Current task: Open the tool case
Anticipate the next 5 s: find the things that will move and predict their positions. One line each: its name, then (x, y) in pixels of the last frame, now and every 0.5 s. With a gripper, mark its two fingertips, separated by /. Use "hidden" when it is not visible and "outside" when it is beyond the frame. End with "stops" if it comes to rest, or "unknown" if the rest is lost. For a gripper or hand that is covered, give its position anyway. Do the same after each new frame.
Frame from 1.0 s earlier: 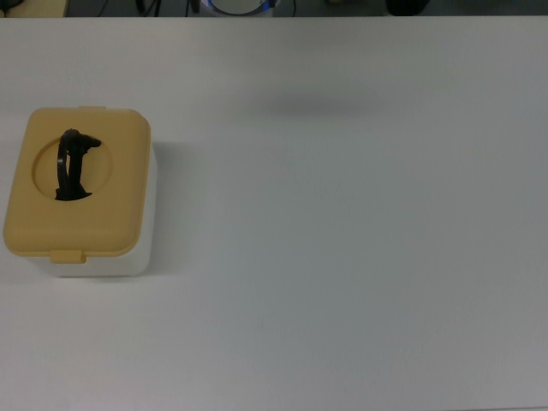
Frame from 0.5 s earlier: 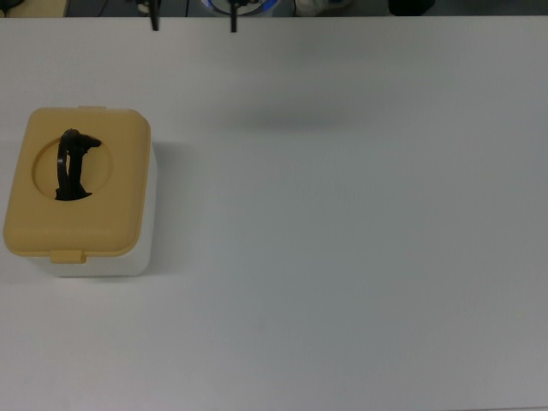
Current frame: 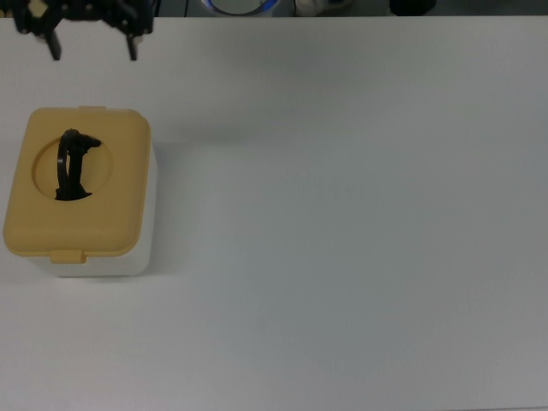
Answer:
yellow lid with black handle: (79, 182) (79, 182) (79, 182) (79, 182) (76, 181) (77, 175) (205, 170) (292, 163) (308, 198) (307, 213) (305, 214)
gripper: (60, 56)/(131, 58) (33, 131)/(99, 134) (37, 147)/(97, 150) (57, 158)/(83, 159) (64, 158)/(70, 158) (65, 149)/(70, 149) (189, 143)/(195, 142) (303, 135)/(308, 134) (309, 180)/(313, 179) (306, 196)/(311, 196) (296, 199)/(313, 197)

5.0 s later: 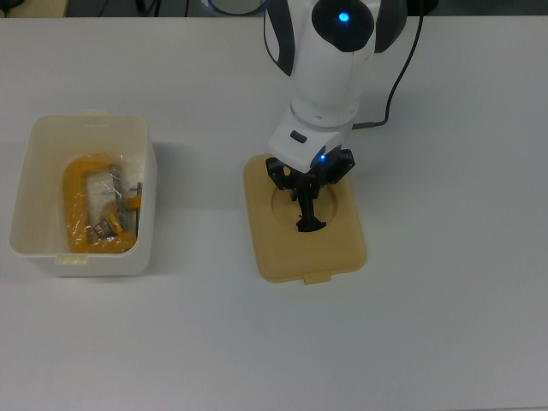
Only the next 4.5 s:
gripper: (296, 199)/(313, 197) (250, 165)/(299, 164) (198, 82)/(263, 86) (179, 4)/(249, 13) outside/(220, 4) (147, 23)/(214, 28) stops

